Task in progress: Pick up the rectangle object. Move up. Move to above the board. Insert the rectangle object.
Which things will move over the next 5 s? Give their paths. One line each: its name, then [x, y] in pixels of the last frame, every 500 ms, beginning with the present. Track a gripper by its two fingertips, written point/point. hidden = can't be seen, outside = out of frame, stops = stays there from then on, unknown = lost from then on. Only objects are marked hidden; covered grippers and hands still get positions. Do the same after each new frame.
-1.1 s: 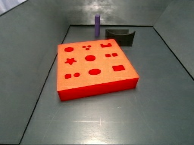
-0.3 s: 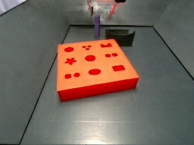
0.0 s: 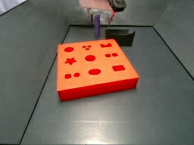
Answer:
purple rectangular peg: [97, 26] [100, 26] [102, 26] [102, 21] [102, 16] [100, 6] hidden hidden hidden hidden hidden
gripper: [109, 25]/[93, 23] [105, 24]/[98, 23] [107, 24]/[100, 24] [108, 22]/[100, 22] [108, 14]/[100, 13] [106, 3]/[97, 2] outside outside outside outside outside

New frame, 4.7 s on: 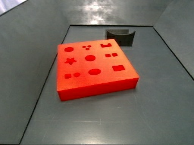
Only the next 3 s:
purple rectangular peg: hidden hidden [103, 3] [108, 23] [114, 43] [117, 54] [116, 60]
gripper: outside outside outside [115, 22]/[107, 17] [118, 45]/[113, 39] [124, 55]/[121, 47] [122, 59]/[118, 52]

